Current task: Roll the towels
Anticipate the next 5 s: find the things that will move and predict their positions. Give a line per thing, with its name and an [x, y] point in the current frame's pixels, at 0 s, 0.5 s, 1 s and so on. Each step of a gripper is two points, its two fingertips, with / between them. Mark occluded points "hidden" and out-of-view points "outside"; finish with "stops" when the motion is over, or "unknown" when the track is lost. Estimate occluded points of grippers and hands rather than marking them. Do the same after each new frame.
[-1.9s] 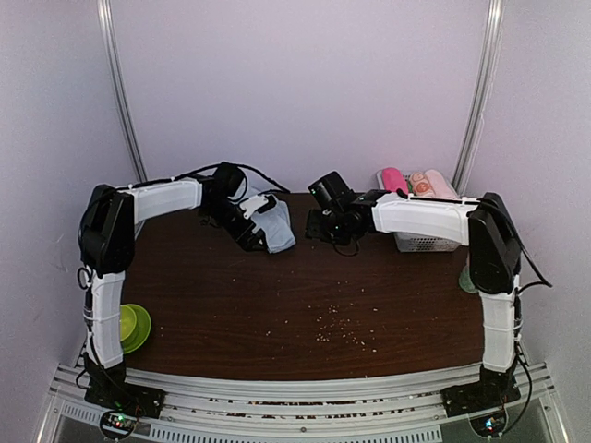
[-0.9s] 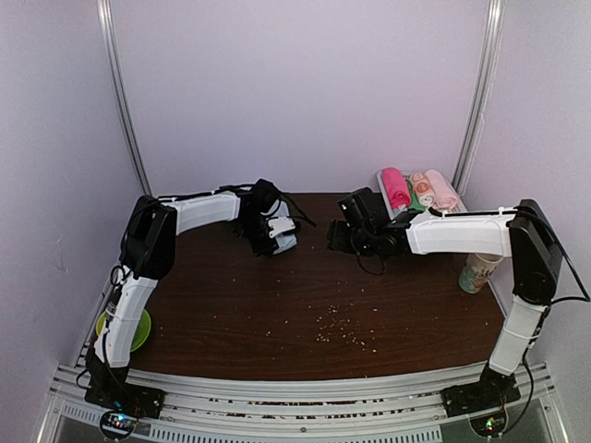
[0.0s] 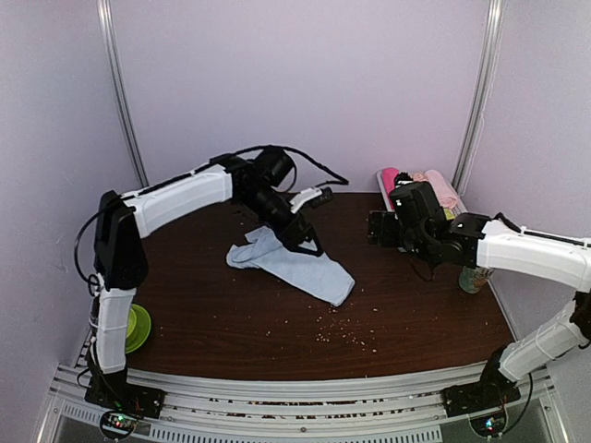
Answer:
light blue towel: [295, 264] [295, 264] [295, 264] [295, 264] [295, 264] [294, 264] [290, 255] [286, 248] [283, 242] [283, 234] [284, 226]
robot's left gripper: [310, 239]/[320, 253] [217, 219]/[231, 238] [230, 250]/[237, 270] [235, 251]/[238, 263] [234, 254]/[236, 264] [242, 255]/[242, 255] [269, 208]/[269, 209] [277, 212]/[277, 212] [264, 183]/[264, 183] [226, 139]/[226, 139] [207, 129]/[207, 129]
robot's right gripper: [369, 222]/[407, 223] [326, 229]/[363, 214] [333, 237]/[370, 221] [338, 239]/[375, 226] [338, 239]/[375, 226] [339, 237]/[374, 224] [313, 254]/[341, 231] [280, 255]/[306, 235] [296, 252]/[320, 241] [326, 246]/[350, 238] [334, 225]/[334, 225]

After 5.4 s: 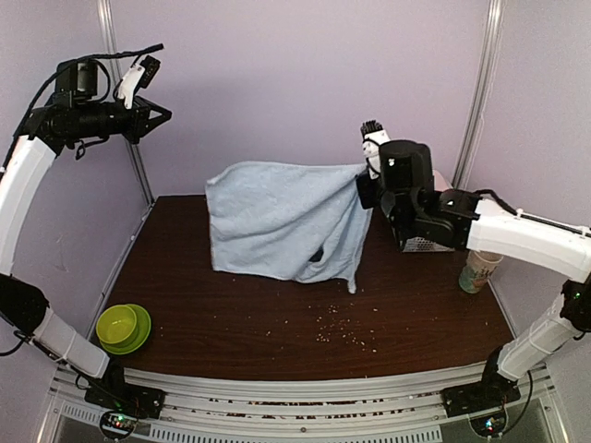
light blue towel: [284, 220] [378, 279] [364, 278] [355, 282] [363, 284] [369, 285] [370, 286] [372, 287] [373, 287] stops
robot's left gripper: [171, 116]/[171, 116] [197, 195]/[203, 203] [231, 194]/[233, 220] [282, 234]/[275, 262] [318, 285]/[311, 309] [334, 293]/[333, 308] [329, 303]/[331, 310] [336, 295]/[341, 302] [342, 300]/[345, 306] [344, 305]/[346, 309] [344, 308]/[348, 311]
robot's right gripper: [371, 168]/[371, 168] [342, 221]/[342, 221] [372, 188]/[372, 188] [348, 203]/[349, 203] [386, 197]/[386, 197] [413, 213]/[413, 213] [419, 213]/[419, 213] stops

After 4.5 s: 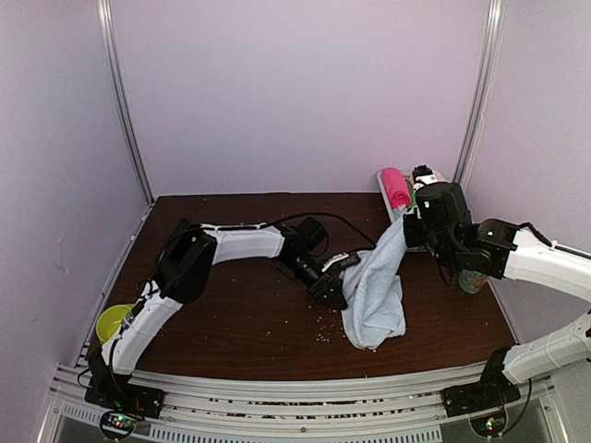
light blue towel: [375, 288] [377, 289] [379, 290] [363, 283] [333, 269] [295, 274] [285, 280] [283, 278] [270, 270] [257, 262] [260, 269]
robot's left gripper: [344, 305]/[346, 309] [344, 308]/[348, 311] [346, 309]/[350, 310] [349, 314]/[349, 314] [283, 252]/[284, 252] [194, 231]/[194, 231] [169, 237]/[170, 237] [167, 231]/[168, 231] [168, 228]/[168, 229] [147, 213]/[148, 213] [143, 217]/[143, 218]
robot's right gripper: [417, 212]/[417, 212] [418, 211]/[419, 211] [420, 211]/[420, 211] [423, 211]/[423, 211] [412, 204]/[413, 204] [287, 250]/[292, 245] [320, 235]/[342, 220] [313, 259]/[329, 250] [316, 261]/[316, 261] [347, 192]/[347, 192] [292, 301]/[303, 283]

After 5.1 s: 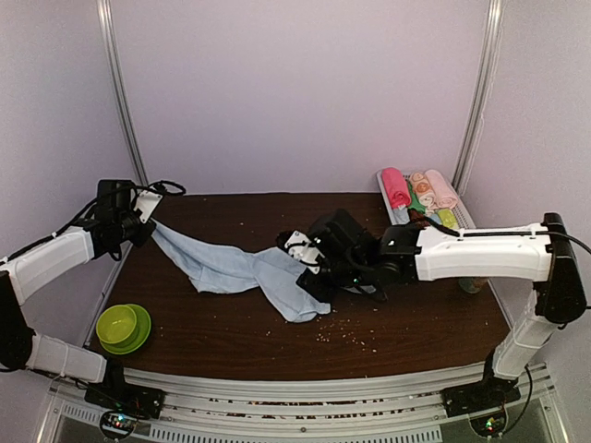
light blue towel: [262, 272] [269, 272] [270, 272] [270, 272] [271, 272] [246, 259] [247, 257] [265, 263] [267, 274] [259, 251] [262, 232]
robot's left gripper: [143, 218]/[143, 219] [147, 221]/[147, 221] [148, 221]/[149, 222] [149, 223]/[150, 223] [151, 223]/[151, 224] [149, 214]/[149, 214] [129, 162]/[130, 163] [100, 173]/[101, 174] [147, 206]/[147, 206] [159, 206]/[159, 206] [149, 183]/[150, 183]
robot's right gripper: [298, 286]/[311, 266] [326, 325]/[330, 306] [325, 325]/[329, 301] [326, 324]/[328, 300] [325, 311]/[325, 309] [337, 265]/[337, 265] [375, 206]/[375, 206] [418, 189]/[418, 189] [374, 193]/[374, 193] [364, 193]/[364, 193] [378, 180]/[378, 180]

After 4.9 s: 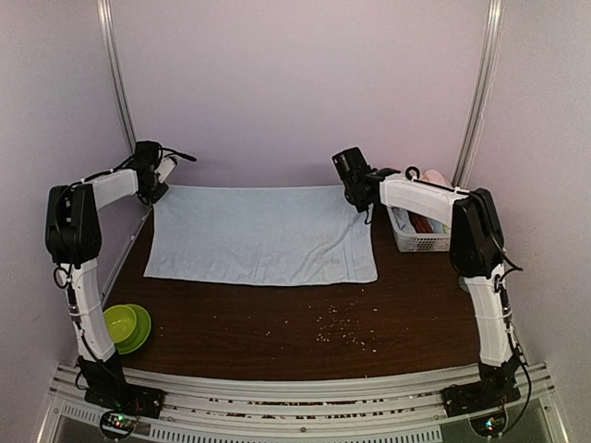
light blue towel: [261, 234] [264, 224] [266, 233] [265, 244] stops
robot's left gripper: [151, 187]/[151, 187] [149, 179]/[149, 180] [155, 197]/[155, 197] [154, 207]/[154, 208] [154, 219]/[154, 219] [152, 224]/[152, 224] [152, 218]/[152, 218] [153, 222]/[154, 222] stops
robot's right gripper: [376, 186]/[376, 186] [378, 175]/[378, 175] [374, 189]/[374, 189] [372, 216]/[372, 216] [376, 228]/[376, 228] [370, 238]/[374, 232] [369, 239]/[374, 225] [373, 245]/[375, 231] [374, 250]/[375, 238] [376, 247]/[376, 241] [373, 244]/[373, 244]

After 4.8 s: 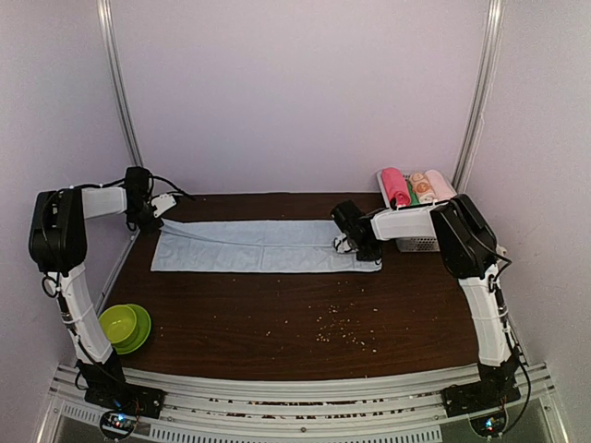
robot's right gripper: [375, 243]/[375, 243] [373, 244]/[373, 243] [372, 243]/[372, 232] [371, 243]/[371, 232] [373, 246]/[373, 233] [372, 240]/[372, 236] [371, 239]/[371, 239] [371, 227]/[371, 227] [354, 221]/[369, 209] [352, 235]/[369, 231] [358, 228]/[373, 229]

